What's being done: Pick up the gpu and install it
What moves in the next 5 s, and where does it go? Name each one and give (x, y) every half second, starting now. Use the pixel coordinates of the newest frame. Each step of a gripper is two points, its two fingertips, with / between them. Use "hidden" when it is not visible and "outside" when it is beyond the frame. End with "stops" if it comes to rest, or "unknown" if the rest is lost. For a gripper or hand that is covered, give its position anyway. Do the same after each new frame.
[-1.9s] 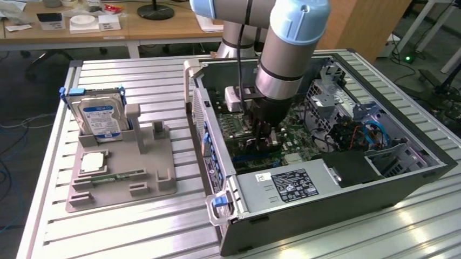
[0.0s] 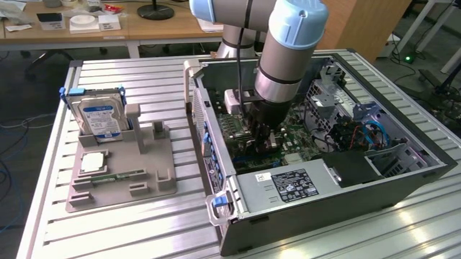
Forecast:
gripper: (254, 148)/(256, 154) (254, 148)/(256, 154) (254, 148)/(256, 154) (254, 148)/(256, 154) (254, 148)/(256, 154) (254, 148)/(256, 154) (253, 149)/(256, 155) (253, 149)/(256, 155) (253, 148)/(256, 155) (254, 145)/(257, 154) (256, 139)/(259, 148)

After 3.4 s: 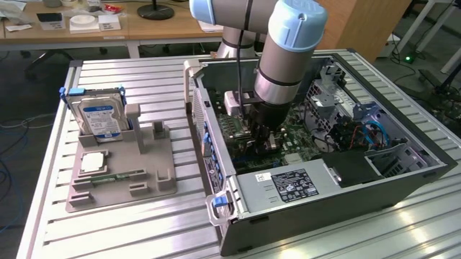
gripper: (253, 149)/(256, 155) (253, 149)/(256, 155) (254, 146)/(257, 155) (255, 140)/(259, 149) (257, 134)/(260, 143) (257, 132)/(261, 142) (259, 136)/(260, 138) stops

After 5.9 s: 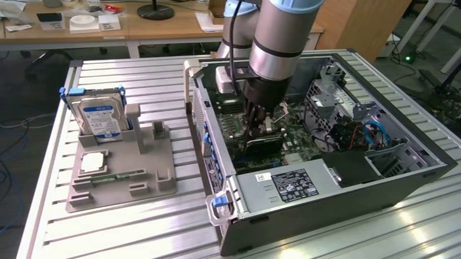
gripper: (250, 139)/(250, 139) (247, 138)/(247, 139) (242, 138)/(242, 138) (235, 138)/(235, 138) (233, 136)/(233, 137) (231, 134)/(231, 135) (226, 133)/(226, 134) (225, 135)/(225, 135) stops

